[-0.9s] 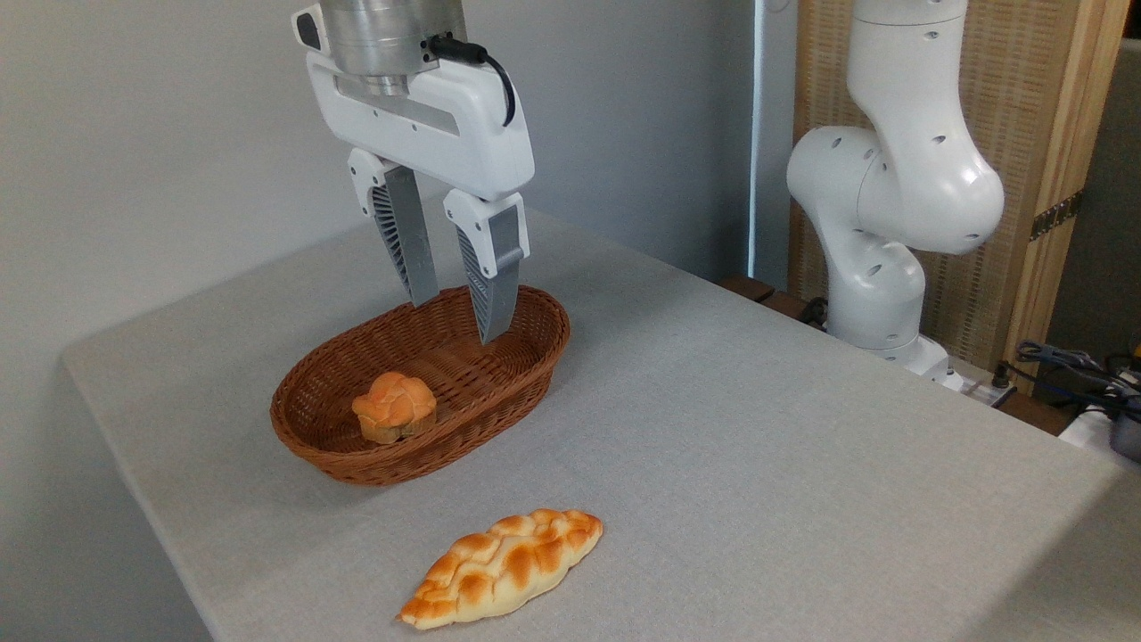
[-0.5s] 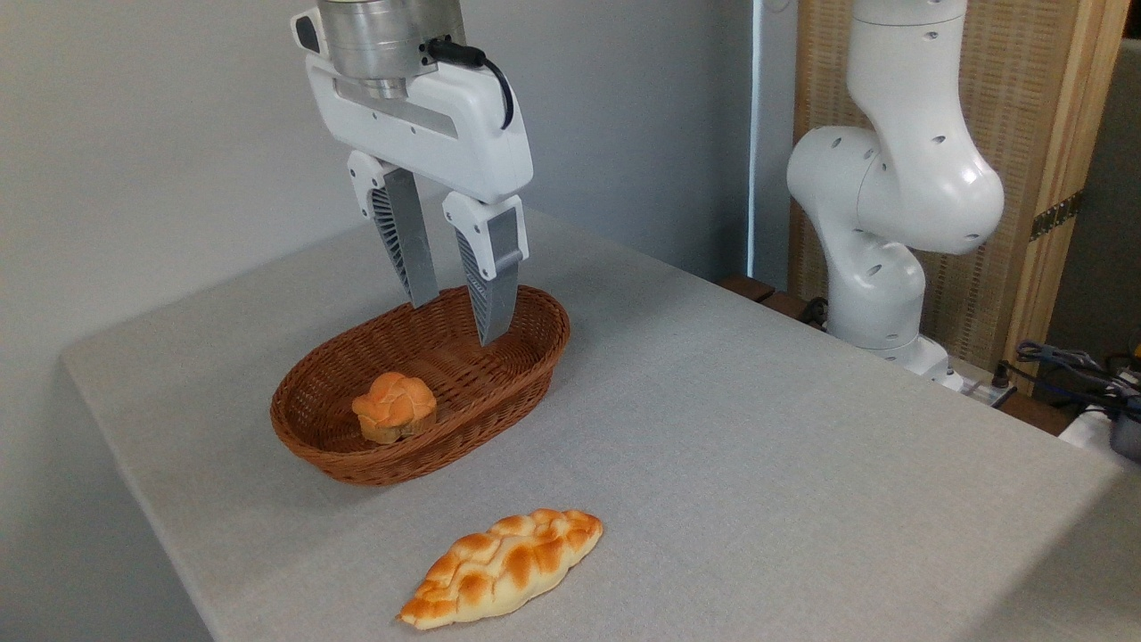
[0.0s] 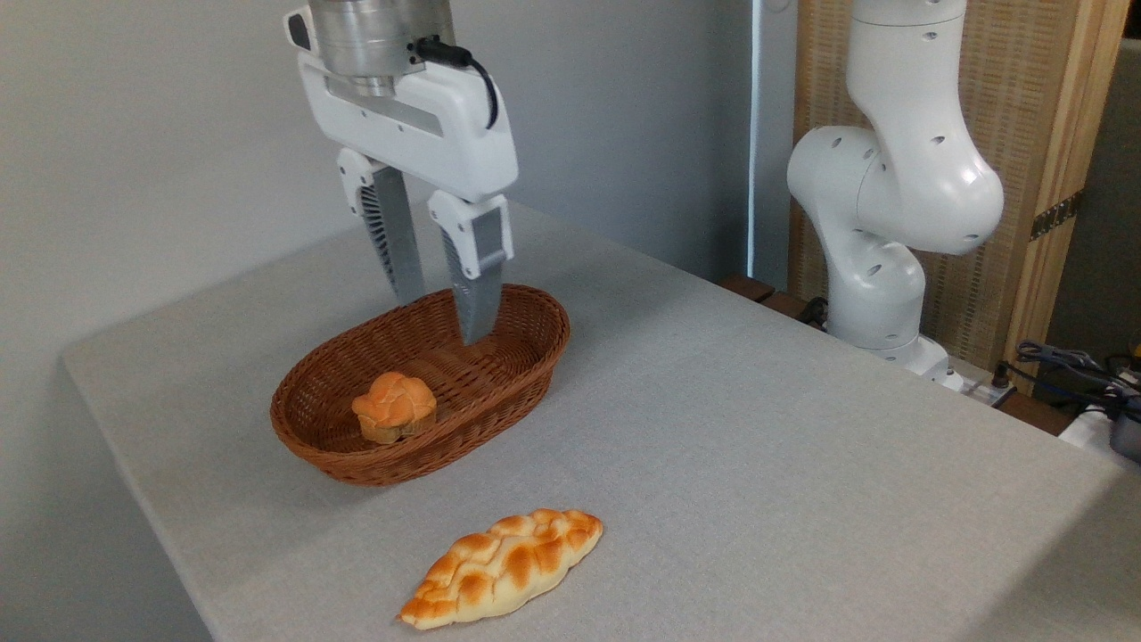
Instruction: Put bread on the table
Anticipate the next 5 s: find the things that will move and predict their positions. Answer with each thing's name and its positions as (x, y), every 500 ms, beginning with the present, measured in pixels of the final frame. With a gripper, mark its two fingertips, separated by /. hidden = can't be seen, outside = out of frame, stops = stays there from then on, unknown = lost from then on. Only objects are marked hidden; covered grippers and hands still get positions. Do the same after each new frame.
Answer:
round orange bread roll: (394, 408) (394, 408) (394, 408) (394, 408) (394, 408) (394, 409) (412, 399) (458, 373) (547, 382) (624, 407) (636, 420)
robot gripper: (408, 301)/(472, 341) (380, 332)/(424, 374) (372, 354)/(406, 398) (376, 369)/(408, 416) (383, 376)/(410, 422) (391, 388)/(409, 421) (415, 387)/(422, 399) (457, 355)/(464, 366) (545, 366)/(549, 377) (614, 385)/(616, 410) (610, 375)/(615, 432)

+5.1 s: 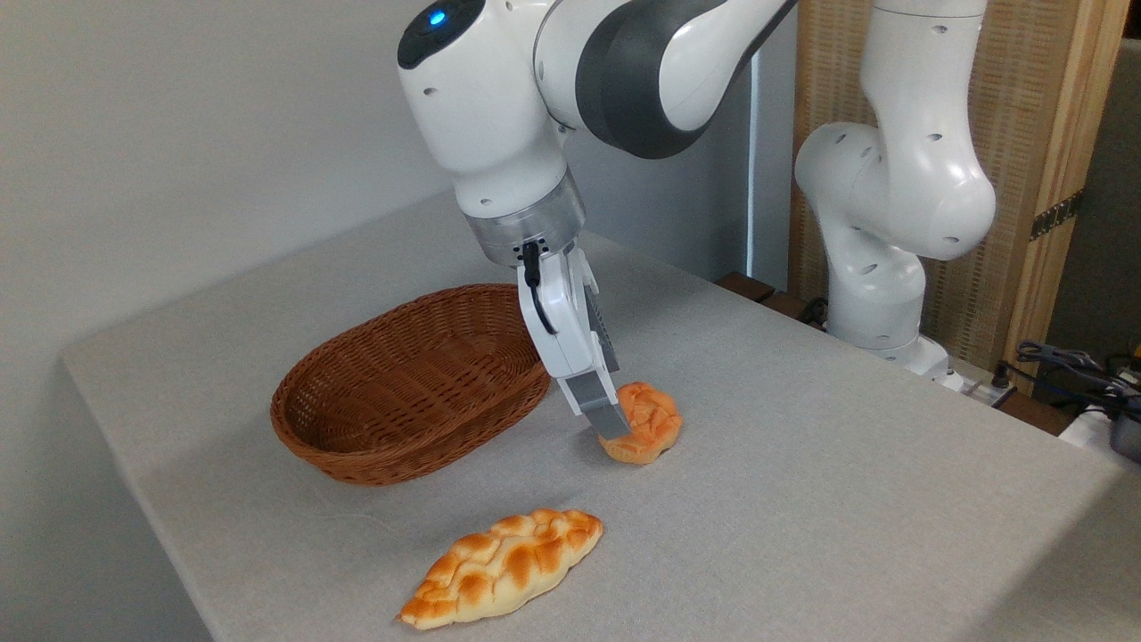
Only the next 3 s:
robot gripper: (610, 373)/(615, 437) (488, 327)/(530, 377) (387, 309)/(452, 348) (382, 317)/(445, 360) (390, 323)/(453, 366) (409, 329)/(470, 374) (412, 328)/(474, 375)

